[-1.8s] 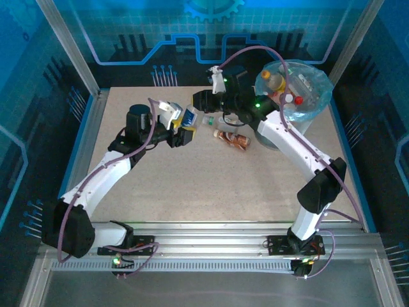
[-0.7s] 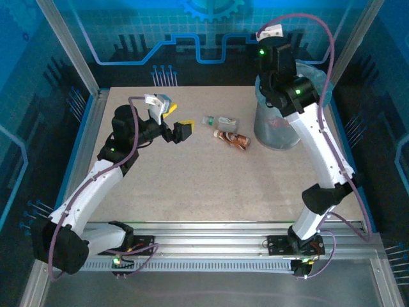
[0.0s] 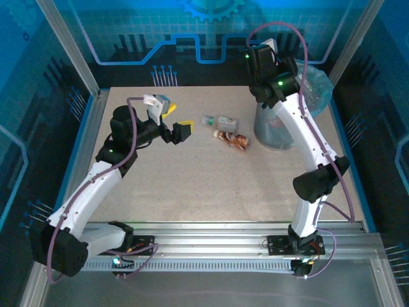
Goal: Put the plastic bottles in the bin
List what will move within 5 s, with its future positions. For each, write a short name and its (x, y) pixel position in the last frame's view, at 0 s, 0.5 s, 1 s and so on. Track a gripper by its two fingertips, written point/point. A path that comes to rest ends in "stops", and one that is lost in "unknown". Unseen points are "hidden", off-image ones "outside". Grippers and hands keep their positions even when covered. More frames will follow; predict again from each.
robot's right gripper: (278, 70)/(291, 65) (276, 68)/(295, 61) (260, 78)/(274, 71) (276, 77)/(292, 74) (274, 75)/(290, 77) (271, 72)/(287, 77) (265, 73)/(284, 78) (259, 81)/(277, 84) (272, 79)/(292, 83) (269, 87)/(289, 88) (267, 86)/(289, 88)

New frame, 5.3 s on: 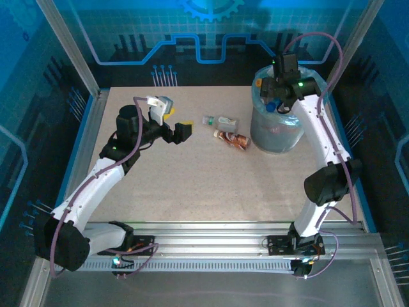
brown coffee bottle: (233, 139) (233, 139) (233, 139) (233, 139) (233, 139) (233, 139) (233, 139) (232, 140) (224, 136) (225, 117) (257, 89)
robot's left gripper: (175, 110)/(193, 122) (175, 110)/(192, 122) (175, 110)/(192, 122) (175, 110)/(192, 122) (174, 109)/(191, 122) (168, 115)/(187, 122) (163, 128)/(183, 130) (164, 133)/(184, 133) (164, 132)/(184, 132) (163, 108)/(184, 110) (203, 98)/(222, 107)
robot's right gripper: (269, 88)/(293, 91) (276, 89)/(298, 91) (288, 92)/(309, 94) (278, 99)/(294, 99) (269, 91)/(293, 92) (214, 105)/(233, 96) (222, 132)/(239, 122) (228, 145)/(243, 136) (228, 149)/(238, 143) (213, 110)/(223, 102) (270, 81)/(284, 78)

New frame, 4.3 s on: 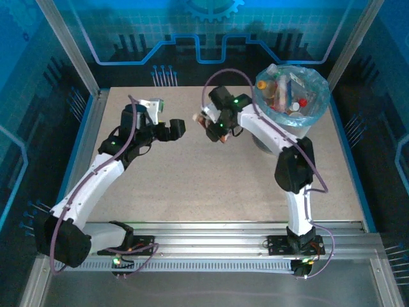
brown coffee bottle: (212, 128) (244, 100) (277, 79) (309, 84) (308, 87) (307, 93) (307, 100) stops
robot's left gripper: (162, 123)/(183, 123) (189, 94)/(208, 101) (207, 101)/(225, 110) (208, 103)/(227, 112) (209, 106)/(228, 115) (207, 110)/(226, 118) (205, 110)/(225, 118) (204, 113)/(224, 121) (200, 113)/(220, 121) (187, 115)/(207, 121) (169, 130)/(190, 132)
robot's right gripper: (213, 136)/(222, 129) (262, 76)/(276, 72) (271, 95)/(286, 93) (305, 94)/(320, 98) (298, 96)/(313, 101) (295, 95)/(312, 101) (295, 94)/(318, 101) (298, 99)/(313, 104) (288, 97)/(308, 103) (236, 82)/(258, 80) (199, 116)/(216, 107)

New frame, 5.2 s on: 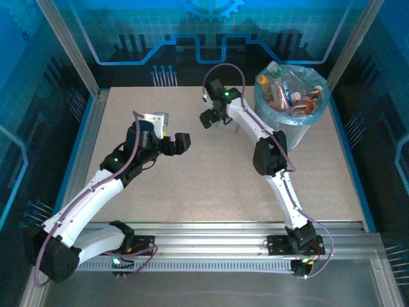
clear bottle with green band: (221, 123) (219, 124) (217, 122) (232, 86) hidden hidden hidden hidden hidden hidden (303, 83)
robot's left gripper: (166, 134)/(187, 135) (168, 137)/(189, 137) (168, 139)/(189, 137) (169, 120)/(191, 120) (189, 112)/(210, 115) (189, 115)/(210, 118) (191, 117)/(212, 120) (190, 123)/(211, 126) (189, 122)/(210, 125) (186, 124)/(207, 126) (186, 127)/(206, 129)
robot's right gripper: (207, 123)/(225, 114) (216, 133)/(230, 124) (215, 141)/(224, 135) (219, 106)/(231, 100) (271, 79)/(287, 79) (278, 89)/(292, 92) (280, 84)/(300, 95) (286, 83)/(301, 92) (254, 52)/(266, 58) (275, 36)/(289, 43) (281, 49)/(296, 56)

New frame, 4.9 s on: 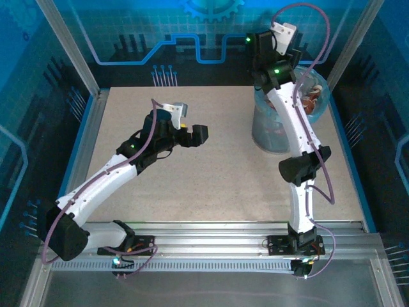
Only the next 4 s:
clear bottle with green band: (303, 83) (303, 83) (303, 82) (302, 81) (300, 81) (300, 80) (298, 78) stops
robot's left gripper: (186, 126)/(206, 129) (187, 129)/(207, 132) (191, 126)/(211, 128) (178, 118)/(200, 121) (127, 137)/(151, 134) (121, 148)/(143, 143) (129, 149)/(150, 147) (129, 143)/(151, 141) (130, 143)/(152, 142)
robot's right gripper: (283, 48)/(296, 53) (283, 75)/(297, 82) (291, 81)/(307, 91) (272, 81)/(293, 90) (251, 131)/(271, 128) (281, 154)/(302, 154) (270, 147)/(289, 145) (266, 146)/(287, 144) (268, 144)/(290, 143)

